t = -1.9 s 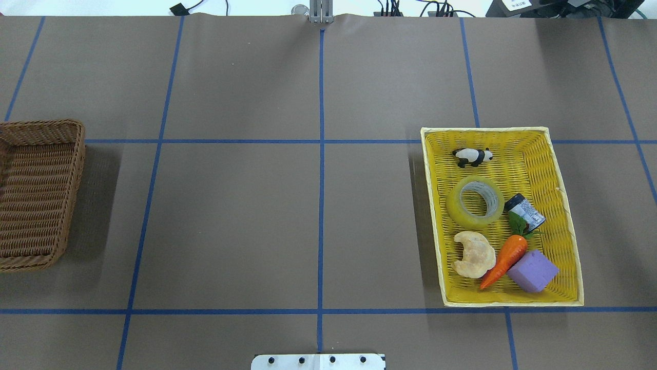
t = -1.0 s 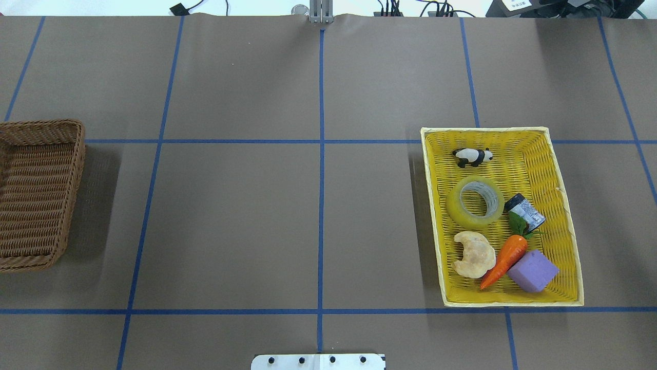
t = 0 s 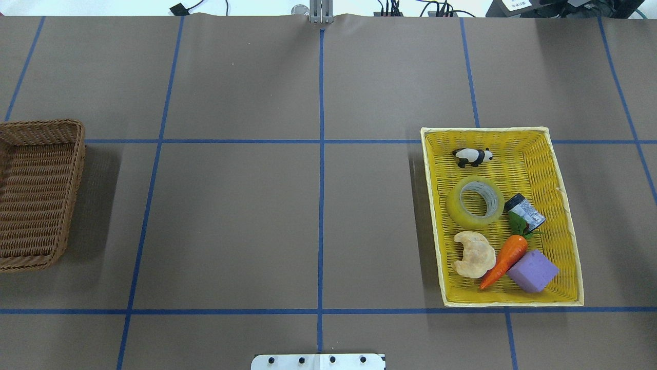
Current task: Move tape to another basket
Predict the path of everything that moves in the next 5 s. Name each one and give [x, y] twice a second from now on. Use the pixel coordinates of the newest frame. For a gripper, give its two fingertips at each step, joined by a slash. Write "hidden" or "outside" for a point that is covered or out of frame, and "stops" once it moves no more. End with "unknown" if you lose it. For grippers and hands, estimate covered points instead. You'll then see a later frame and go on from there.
yellow tape roll: [475, 202] [475, 202] [475, 202] [475, 202] [475, 202] [475, 202] [476, 203] [477, 204] [481, 195] [470, 175] [428, 165]
robot's left gripper: outside outside outside outside outside outside outside outside outside outside [58, 137]/[93, 137]
robot's right gripper: outside outside outside [580, 151]/[610, 139] [497, 172]/[527, 154] [479, 194]/[505, 174] [480, 197]/[503, 179] [485, 197]/[498, 186] [489, 192]/[495, 187] [476, 164]/[483, 162] [425, 160]/[433, 159]

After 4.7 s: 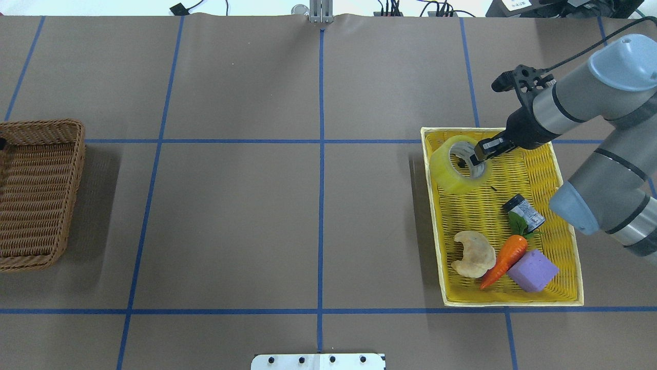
yellow tape roll: [460, 164] [402, 166] [365, 166] [337, 171] [316, 167] [301, 156] [303, 151] [289, 150] [286, 153] [285, 159] [284, 161]
robot's left gripper: [5, 139]/[41, 143] [105, 140]/[138, 134] [181, 144]/[211, 125] [205, 149]/[230, 130] [242, 143]/[263, 117] [257, 138]/[267, 102] [263, 135]/[263, 96] [272, 141]/[271, 102] [276, 153]/[274, 117] [280, 151]/[274, 116] [280, 148]/[275, 119]
robot's right gripper: [454, 159]/[462, 157] [406, 162]/[413, 162] [377, 170]/[384, 170] [352, 172]/[358, 173] [320, 177]/[326, 179] [311, 165]/[316, 169] [310, 161]/[313, 167] [297, 163]/[300, 169] [293, 166]/[296, 172] [293, 172]/[296, 178] [292, 172]/[295, 178]

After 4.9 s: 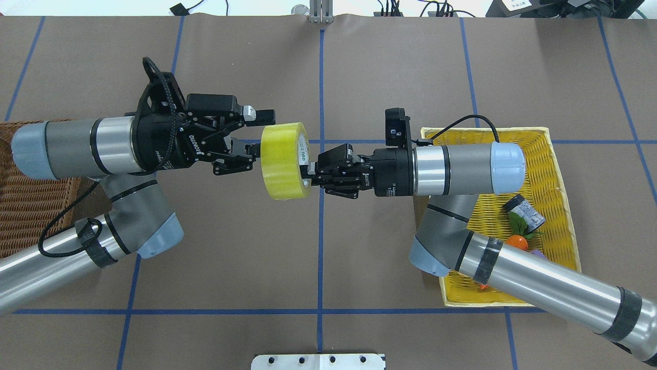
yellow tape roll: [285, 161] [281, 160] [277, 159] [230, 141] [140, 108] [56, 91] [17, 132] [11, 154] [5, 159] [0, 166] [3, 177]
robot's left gripper: [280, 148]/[274, 117] [281, 145]/[278, 126] [280, 141]/[278, 132] [252, 138]/[250, 129] [150, 94]/[147, 85] [63, 81]/[64, 73] [25, 125]/[30, 120] [22, 148]/[28, 144] [15, 152]/[21, 148] [1, 158]/[10, 155] outside/[7, 180]
robot's right gripper: [292, 173]/[295, 179] [290, 169]/[293, 176] [292, 157]/[300, 181] [311, 158]/[319, 185] [338, 165]/[346, 181] [366, 157]/[375, 167] [398, 127]/[410, 138] [444, 92]/[459, 108] [499, 67]/[515, 87] [537, 82]/[557, 92] [558, 83]/[581, 88]

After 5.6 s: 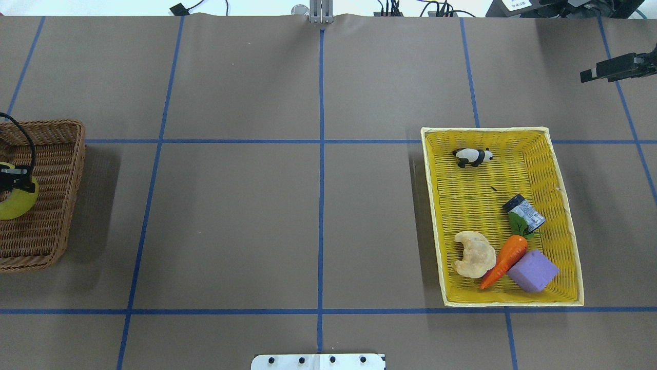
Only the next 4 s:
yellow tape roll: [9, 191] [18, 195] [23, 195] [34, 194] stops
robot's left gripper: [25, 190]/[34, 189] [35, 195]/[44, 195] [40, 194]/[50, 194] [25, 190]/[65, 188] [2, 170]/[42, 173] outside outside stops
robot's right gripper: [581, 78]/[606, 78] [598, 79]/[625, 75] [618, 81]/[648, 73] [635, 92]/outside [651, 112]/outside outside outside stops

